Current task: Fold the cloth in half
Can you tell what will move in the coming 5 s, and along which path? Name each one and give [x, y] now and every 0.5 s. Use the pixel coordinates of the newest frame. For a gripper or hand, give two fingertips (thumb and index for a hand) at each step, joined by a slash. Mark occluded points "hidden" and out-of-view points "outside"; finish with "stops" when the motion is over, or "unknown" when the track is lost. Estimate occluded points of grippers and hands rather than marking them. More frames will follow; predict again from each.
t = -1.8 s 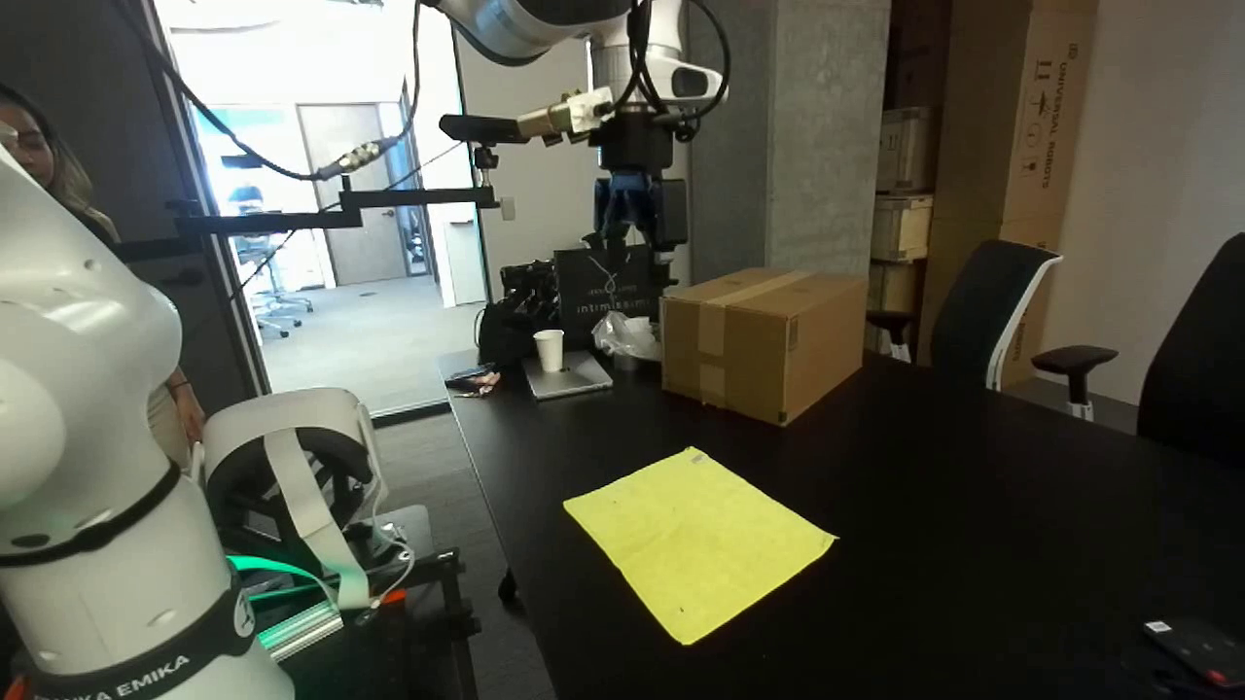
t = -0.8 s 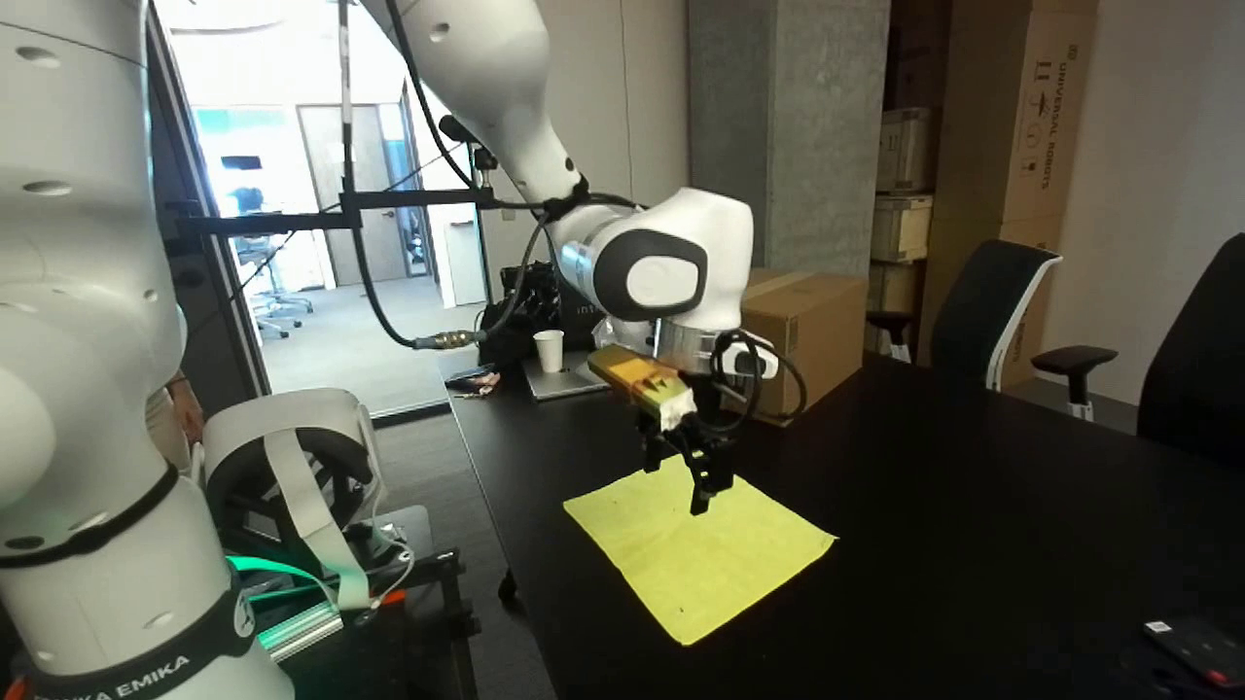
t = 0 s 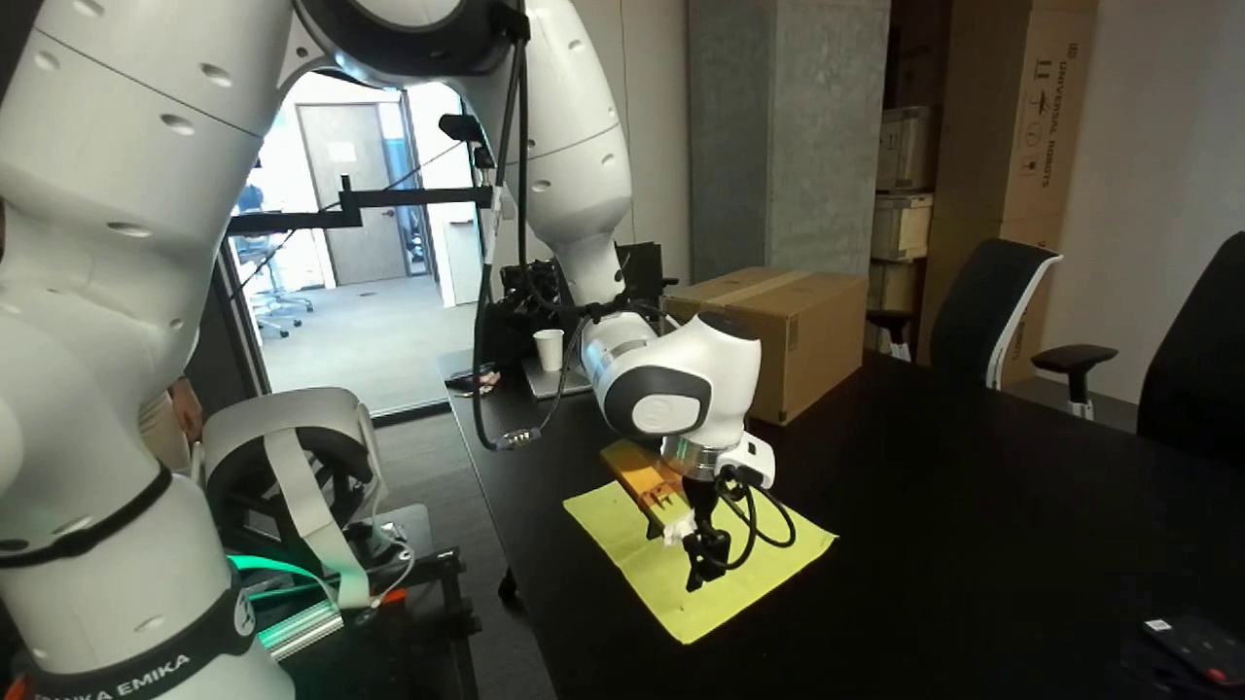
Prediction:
gripper: [693, 587]/[655, 540] [685, 609]/[652, 559] [680, 635]/[649, 583] [692, 643]/[659, 591] [705, 643]/[669, 592] [701, 643]/[666, 593] [702, 643]/[673, 601] [696, 623]/[683, 604] [686, 596]/[684, 594] [692, 572]/[691, 569] [713, 551]/[712, 549]

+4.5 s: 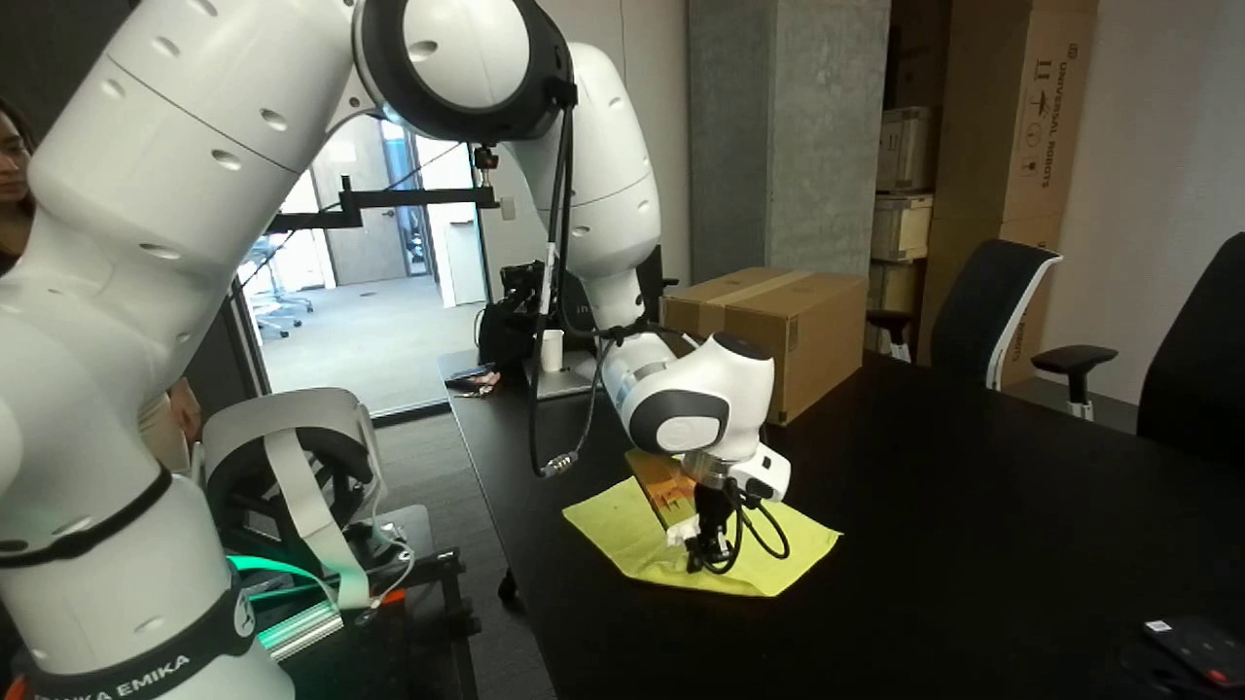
yellow cloth: [702, 531] [708, 525] [718, 518] [732, 515] [750, 504] [761, 492] stops
human hand: [198, 414]/[194, 439] [202, 412]/[198, 438] [204, 411]/[200, 434] [204, 409]/[200, 432] [218, 374]/[218, 393] [248, 334]/[252, 352] [269, 333]/[269, 357] [274, 338]/[270, 364] outside outside outside
gripper: [694, 570]/[692, 567] [715, 549]/[714, 547] [742, 509]/[741, 507] [773, 509]/[771, 507] [795, 483]/[793, 481] [794, 450]/[792, 448] [779, 441]/[777, 439] [818, 450]/[813, 445] [830, 451]/[808, 431] [769, 462]/[741, 440] [717, 486]/[682, 468]

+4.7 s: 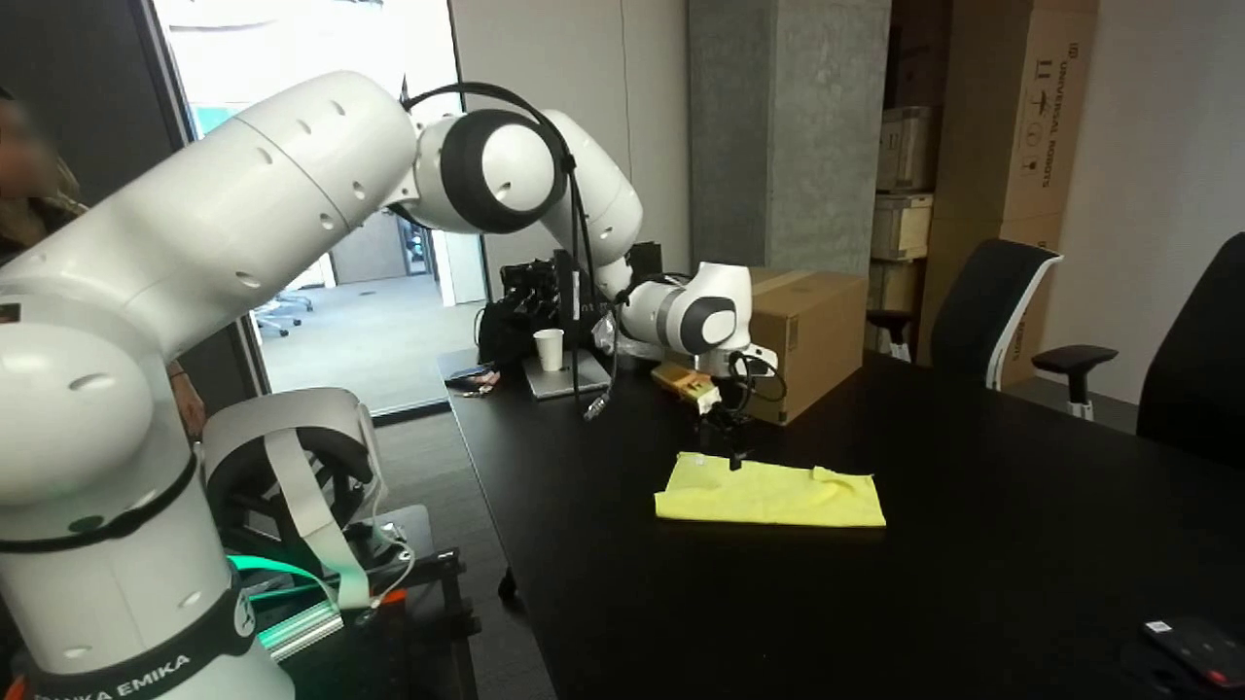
gripper: [736, 469]/[705, 448] [705, 505]/[667, 488] [669, 533]/[631, 513] [640, 527]/[603, 508] [638, 511]/[599, 495] [658, 496]/[617, 484] [663, 499]/[622, 488] [666, 501]/[625, 491] [680, 497]/[638, 489] [684, 502]/[641, 496] [691, 502]/[648, 496]

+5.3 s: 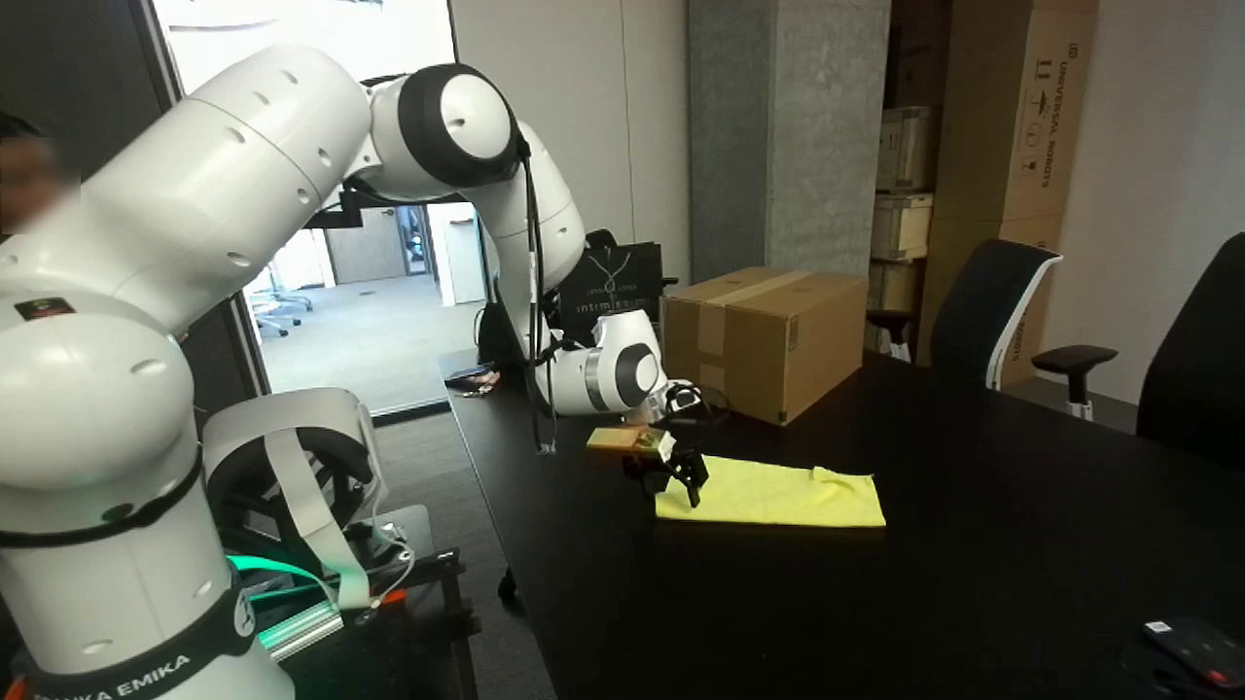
gripper: [695, 503]/[652, 498] [703, 504]/[660, 499] [694, 507]/[673, 505] [685, 505]/[683, 505] [688, 487]/[685, 487] [694, 456]/[691, 456] [700, 453]/[698, 453] [716, 451]/[715, 450] [732, 437]/[727, 434] [746, 419]/[724, 408] [755, 419]/[722, 409]

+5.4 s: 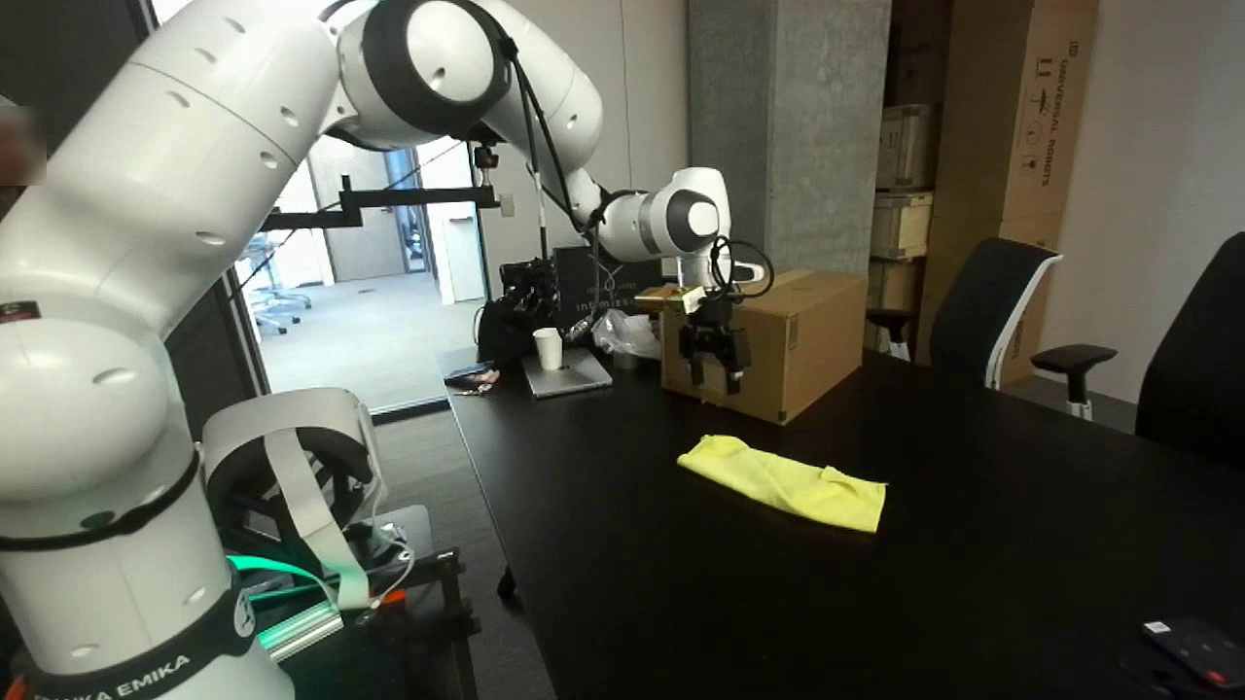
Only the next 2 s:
gripper: [736, 393]/[702, 386] [709, 348]/[672, 340] [679, 317]/[639, 304] [677, 292]/[623, 280] [681, 288]/[622, 278]

